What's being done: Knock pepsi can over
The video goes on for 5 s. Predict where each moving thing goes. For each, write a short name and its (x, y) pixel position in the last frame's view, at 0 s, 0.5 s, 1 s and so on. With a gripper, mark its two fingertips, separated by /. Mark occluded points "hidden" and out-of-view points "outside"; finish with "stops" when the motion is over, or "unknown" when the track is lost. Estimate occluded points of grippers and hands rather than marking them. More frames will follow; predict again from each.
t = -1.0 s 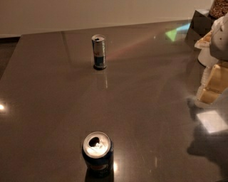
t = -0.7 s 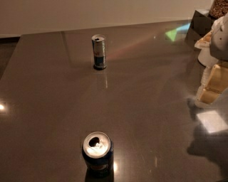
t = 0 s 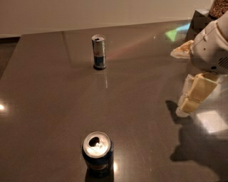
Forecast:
blue pepsi can: (98, 155) (98, 155) (98, 155) (98, 155) (98, 155) (98, 155) (98, 155) (96, 146) (96, 136) (102, 117) (110, 101)
robot gripper: (171, 54)/(180, 114) (149, 67)/(163, 132) (126, 80)/(145, 150) (109, 93)/(134, 168) (98, 104)/(125, 181) (93, 111)/(120, 181) (88, 120)/(110, 181) (86, 131)/(99, 165) (88, 121)/(99, 154) (94, 103)/(105, 133) (100, 86)/(112, 112)

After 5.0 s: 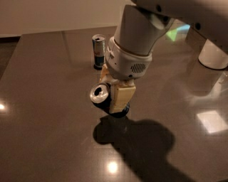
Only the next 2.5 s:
blue pepsi can: (110, 101) (117, 97) (120, 97) (122, 100) (113, 106) (104, 112)
robot gripper: (100, 86)/(112, 112) (106, 85)/(118, 109) (109, 86)/(122, 109) (110, 89)/(124, 112) (105, 82)/(130, 116) (99, 75)/(136, 120)

